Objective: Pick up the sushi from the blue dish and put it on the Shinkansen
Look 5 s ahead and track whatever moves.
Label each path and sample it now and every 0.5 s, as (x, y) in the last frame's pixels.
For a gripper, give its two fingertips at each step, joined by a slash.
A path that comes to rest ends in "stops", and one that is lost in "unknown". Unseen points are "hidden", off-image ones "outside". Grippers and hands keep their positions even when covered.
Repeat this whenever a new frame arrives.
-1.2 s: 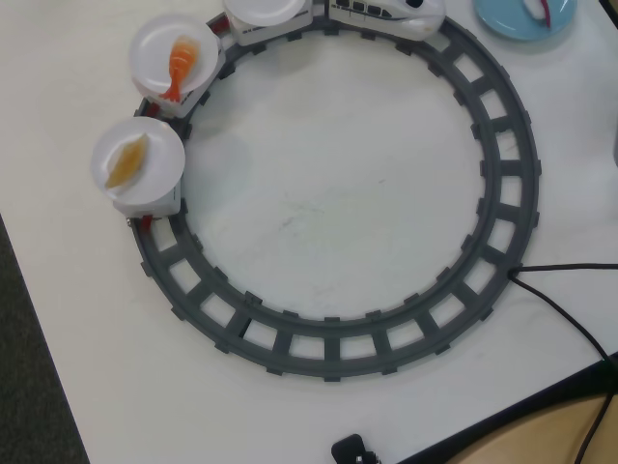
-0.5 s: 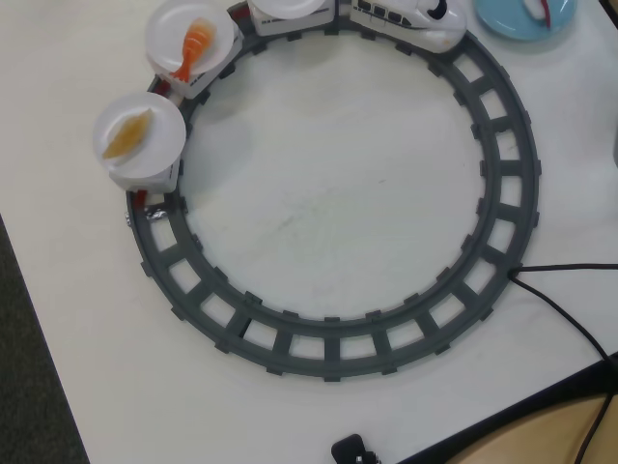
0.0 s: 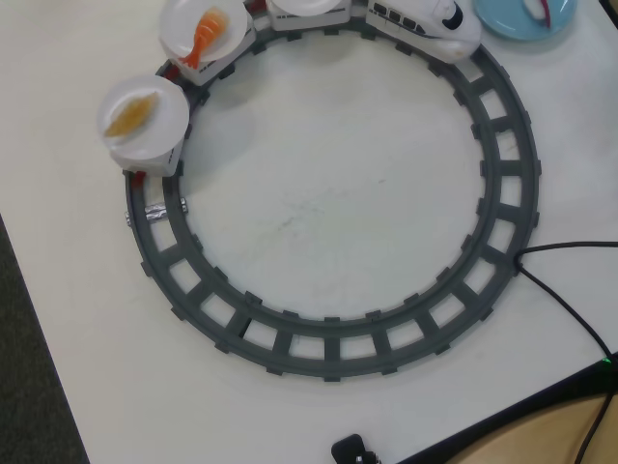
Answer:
red and white sushi: (537, 7) (537, 7) (537, 7) (537, 7) (537, 7) hidden hidden hidden (593, 54) (543, 51) (509, 40)
white toy Shinkansen locomotive: (426, 20) (440, 28) (452, 37) (464, 47) (476, 57) (486, 70) (495, 85) (503, 101) (509, 119) (514, 138) (517, 156)
train car with white plate: (309, 0) (326, 0) (343, 0) (360, 0) (377, 1) (395, 4) (412, 9) (429, 16) (445, 24) (459, 34) (472, 45)
train car with white plate: (207, 32) (222, 21) (237, 14) (253, 7) (269, 3) (287, 1) (304, 0) (321, 0) (339, 0) (357, 0) (373, 1)
train car with white plate: (144, 124) (150, 107) (159, 91) (168, 76) (178, 61) (190, 48) (203, 35) (217, 25) (233, 16) (249, 9) (266, 4)
orange shrimp sushi: (207, 35) (219, 24) (232, 15) (246, 8) (260, 2) hidden hidden hidden hidden hidden hidden
yellow sushi: (132, 115) (138, 97) (146, 80) (155, 63) (165, 47) (177, 32) (190, 18) (205, 6) (214, 0) hidden hidden
white robot gripper: outside outside outside (521, 12)/(547, 0) (524, 12)/(546, 0) outside outside outside (579, 72)/(591, 39) (533, 67)/(538, 34) (502, 57)/(503, 24)

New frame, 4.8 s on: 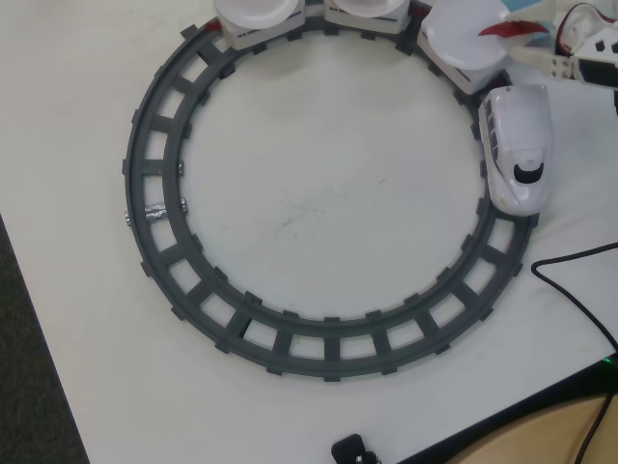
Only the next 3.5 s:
red and white sushi: (514, 34) (501, 50) (502, 58) (510, 68) (516, 81) (522, 97) (527, 116) (531, 131)
white toy Shinkansen locomotive: (517, 149) (519, 166) (519, 183) (517, 201) (513, 217) (506, 234) (498, 251) (491, 264)
train car with white plate: (467, 41) (479, 52) (491, 65) (501, 79) (508, 94) (514, 110) (520, 129) (524, 143)
train car with white plate: (367, 0) (383, 1) (400, 5) (416, 11) (432, 18) (447, 26) (461, 36) (472, 44)
train car with white plate: (260, 6) (276, 2) (293, 0) (309, 0) (326, 0) (343, 0) (360, 0) (374, 0)
orange shrimp sushi: hidden hidden (394, 0) (402, 2) (416, 5) (431, 14) (445, 25) (457, 34)
white robot gripper: (508, 51)/(508, 17) (494, 66)/(495, 35) (494, 77)/(500, 37) (503, 75)/(514, 35) (511, 66)/(527, 36) outside outside outside

